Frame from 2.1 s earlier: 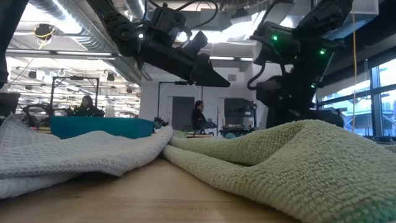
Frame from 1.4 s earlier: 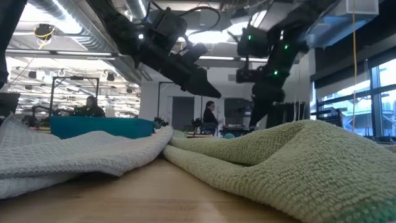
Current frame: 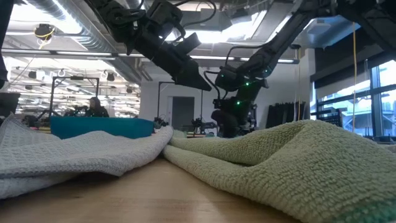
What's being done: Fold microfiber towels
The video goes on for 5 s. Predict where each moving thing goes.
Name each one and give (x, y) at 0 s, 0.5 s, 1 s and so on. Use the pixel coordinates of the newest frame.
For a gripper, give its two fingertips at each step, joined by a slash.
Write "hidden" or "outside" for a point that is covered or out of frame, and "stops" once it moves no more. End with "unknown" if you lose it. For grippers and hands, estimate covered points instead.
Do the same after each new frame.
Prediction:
robot's left gripper: (208, 88)/(210, 90) (208, 89)/(210, 91) (207, 97)/(207, 98) (184, 111)/(181, 108) (179, 126)/(179, 116) (179, 142)/(180, 133) (182, 140)/(182, 131) (179, 141)/(178, 134) (180, 138)/(179, 137) (205, 115)/(205, 115) (241, 86)/(241, 86)
robot's right gripper: (223, 143)/(224, 143) (229, 110)/(232, 110) (267, 113)/(267, 119) (272, 98)/(268, 104) (275, 101)/(269, 104) (287, 114)/(280, 117) (290, 118)/(282, 120) (290, 118)/(282, 121) (290, 118)/(282, 121) (288, 114)/(281, 117) (296, 80)/(289, 85)

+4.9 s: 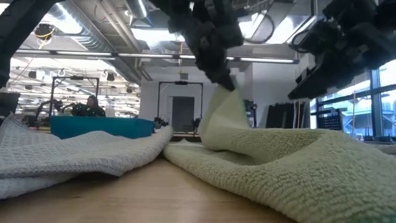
light green microfiber towel: (288, 155) (292, 150) (294, 143) (292, 131) (282, 121) (278, 117) (279, 115) (279, 108) (275, 101) (266, 101) (252, 97)
robot's left gripper: (234, 89)/(234, 89) (257, 78)/(257, 78) (281, 56)/(281, 56) (288, 43)/(288, 43) (274, 21)/(274, 21) (274, 18)/(274, 18) (271, 21)/(271, 21) (272, 2)/(272, 2) (265, 2)/(265, 2) (249, 13)/(249, 13) outside
robot's right gripper: (296, 91)/(289, 96) (278, 63)/(274, 70) (291, 43)/(285, 55) (305, 47)/(299, 57) (324, 68)/(314, 82) (307, 77)/(301, 89) (328, 104)/(318, 118) (347, 118)/(332, 133) (353, 124)/(340, 135) (338, 117)/(337, 117) (272, 78)/(271, 78)

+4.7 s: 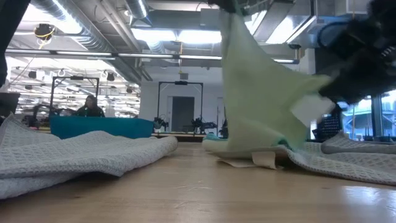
light green microfiber towel: (262, 100) (246, 95) (229, 89) (221, 82) (221, 78) (220, 76) (215, 75) (209, 61) (201, 63) (190, 69) (194, 71)
robot's left gripper: (232, 10)/(232, 10) (196, 7)/(196, 7) (184, 19)/(184, 19) (173, 22)/(173, 22) (158, 2)/(158, 2) outside outside outside outside outside outside
robot's right gripper: (314, 93)/(313, 93) (268, 55)/(268, 55) (268, 41)/(268, 40) (276, 20)/(276, 20) (337, 1)/(337, 1) (323, 17)/(322, 18) (284, 20)/(284, 20) outside outside (281, 21)/(280, 20) (282, 22)/(282, 22)

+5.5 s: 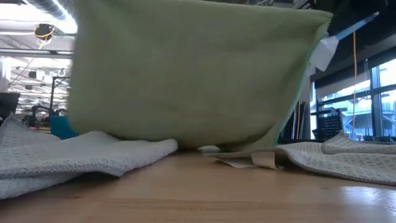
light green microfiber towel: (191, 77) (189, 84) (163, 105) (147, 118) (149, 119) (153, 123) (154, 126) (156, 126) (159, 127) (166, 130) (173, 124)
robot's right gripper: (333, 34)/(331, 34) (372, 53)/(363, 56) (393, 3)/(335, 45) (366, 107)/(322, 126) (311, 107)/(303, 138) (311, 134)/(307, 170) (313, 133)/(314, 170) (306, 118)/(304, 157) (310, 135)/(306, 151) (304, 116)/(303, 118) (285, 46)/(284, 46)

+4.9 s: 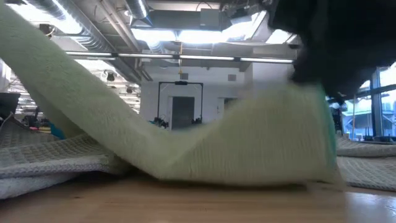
light green microfiber towel: (174, 126) (167, 115) (141, 115) (142, 124) (137, 132) (130, 136) (130, 137) (132, 140) (134, 140) (135, 138) (139, 139)
robot's left gripper: outside outside (21, 68)/(21, 68) (56, 84)/(56, 84) (62, 99)/(62, 99) (68, 93)/(68, 93) (67, 103)/(66, 106) (42, 88)/(36, 92) (28, 86)/(20, 90) stops
robot's right gripper: (295, 76)/(295, 77) (265, 41)/(265, 41) (261, 76)/(261, 76) (255, 96)/(255, 96) (255, 103)/(256, 101) (245, 99)/(251, 95) (249, 132)/(251, 126) (267, 134)/(260, 126) (254, 153)/(248, 140) (254, 153)/(253, 152) (278, 149)/(276, 148)

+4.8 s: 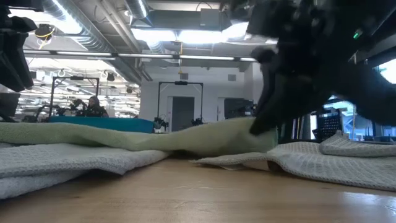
light green microfiber towel: (136, 137) (144, 143) (144, 143) (144, 144) (144, 143) (147, 139) (154, 140) (160, 142) (164, 142) (167, 142) (163, 138)
robot's left gripper: (28, 86)/(20, 90) (16, 88)/(1, 90) (3, 121)/outside (20, 137)/outside (16, 141)/outside (24, 112)/(24, 112) (25, 112)/(25, 112) (45, 99)/(45, 99) (65, 96)/(64, 96) (73, 98)/(73, 98) (74, 92)/(74, 92)
robot's right gripper: (254, 133)/(253, 132) (286, 163)/(281, 159) (282, 162)/(276, 157) (276, 159)/(271, 155) (273, 157)/(272, 156) (286, 166)/(285, 165) (285, 154)/(268, 146) (276, 143)/(262, 135) (195, 81)/(196, 81) (198, 92)/(201, 90) (201, 97)/(207, 93)

